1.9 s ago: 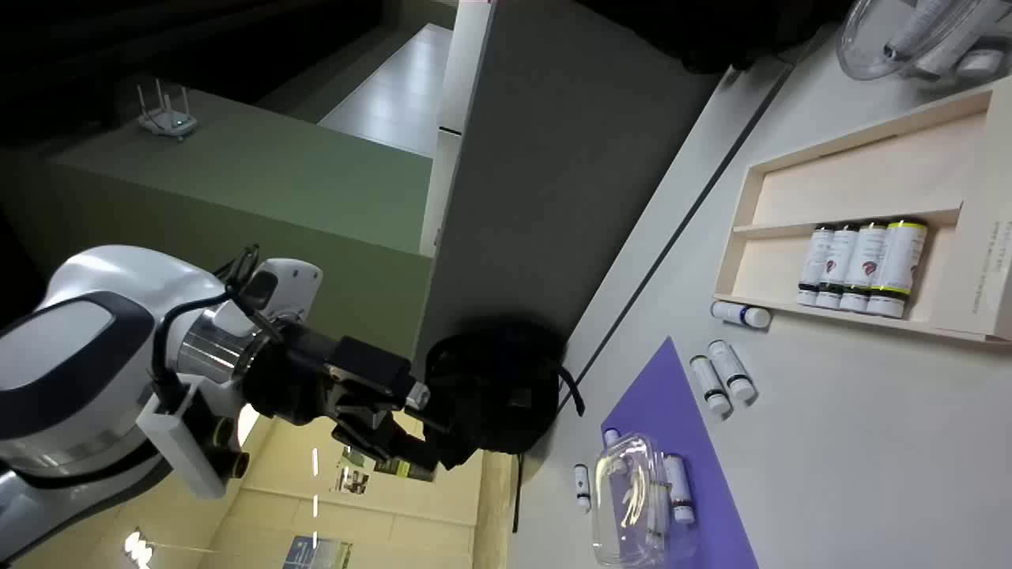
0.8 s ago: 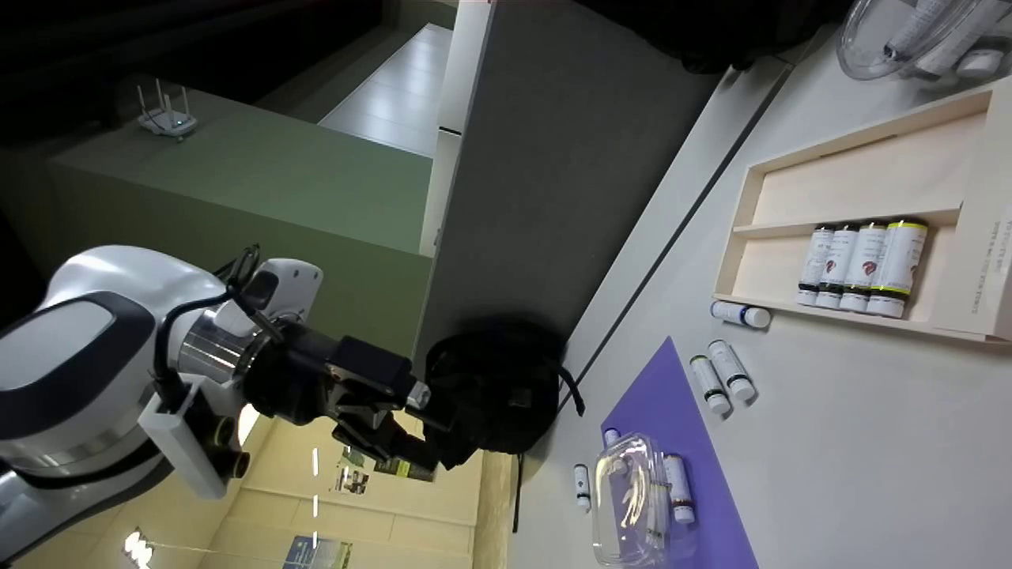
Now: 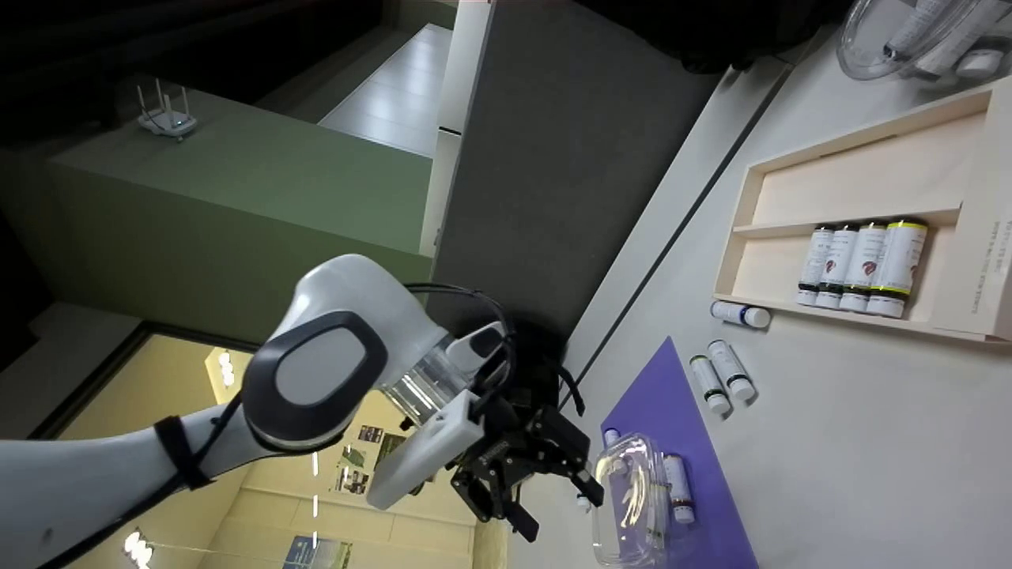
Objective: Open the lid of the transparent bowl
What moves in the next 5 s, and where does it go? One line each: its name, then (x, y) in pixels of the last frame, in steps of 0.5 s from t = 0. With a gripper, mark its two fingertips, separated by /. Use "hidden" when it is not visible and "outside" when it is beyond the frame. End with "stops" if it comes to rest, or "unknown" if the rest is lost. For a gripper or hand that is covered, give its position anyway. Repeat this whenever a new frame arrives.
gripper: (600, 498)/(540, 532) (669, 537)/(598, 559) (689, 552)/(612, 566) (688, 553)/(611, 567) (688, 553)/(611, 567) outside outside outside (709, 540)/(628, 562) (676, 539)/(598, 562) (670, 548)/(591, 565)

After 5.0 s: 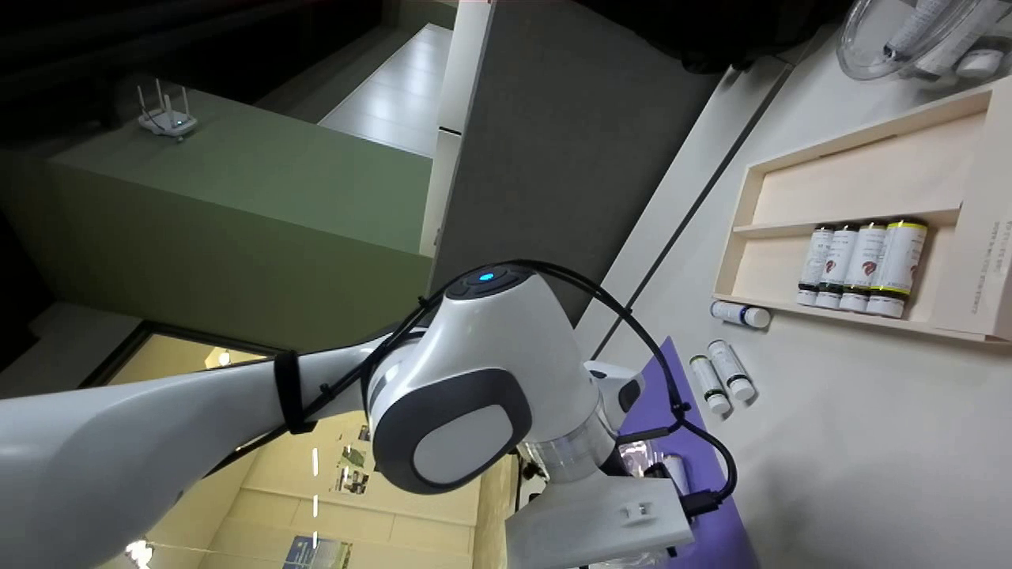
transparent plastic lid: (628, 499) (628, 499) (628, 499) (628, 499) (622, 499) (612, 497) (604, 496) (601, 495) stops
gripper: (670, 548)/(591, 565) (672, 553)/(593, 565) (665, 547)/(587, 560) (656, 544)/(580, 557) (648, 542)/(572, 551) (636, 531)/(562, 533) (611, 513)/(542, 507) (606, 484)/(541, 477) (606, 488)/(541, 482) (602, 493)/(537, 488) (588, 491)/(522, 487)

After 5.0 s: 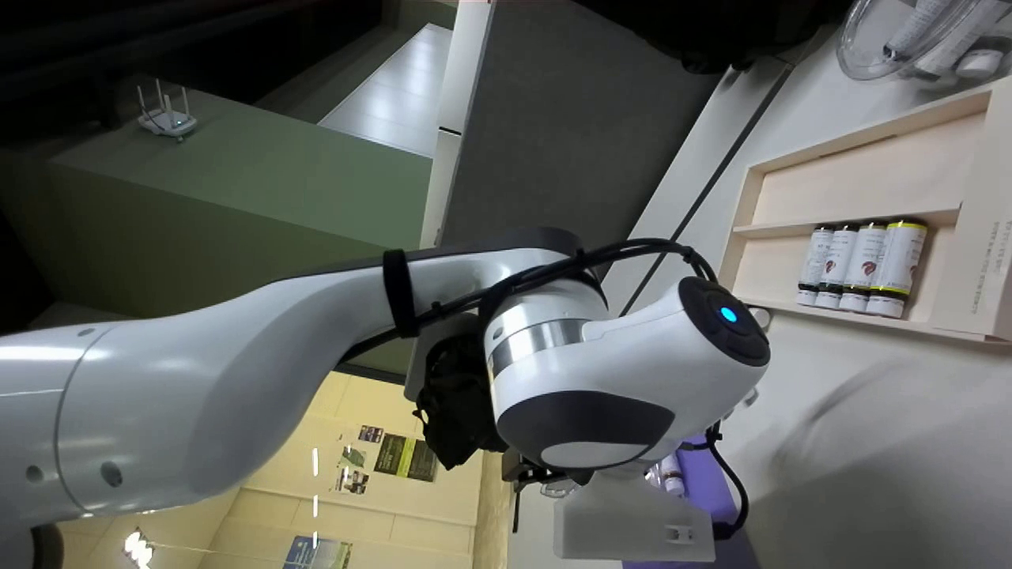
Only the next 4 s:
transparent plastic lid: (595, 493) (599, 492) (610, 491) (617, 490) stops
gripper: (588, 491)/(522, 487) (579, 484)/(511, 482) (569, 472)/(500, 473) (560, 460)/(491, 464) (557, 448)/(490, 455) (564, 435)/(497, 445) (562, 426)/(498, 439) (561, 419)/(498, 435) (556, 404)/(496, 423)

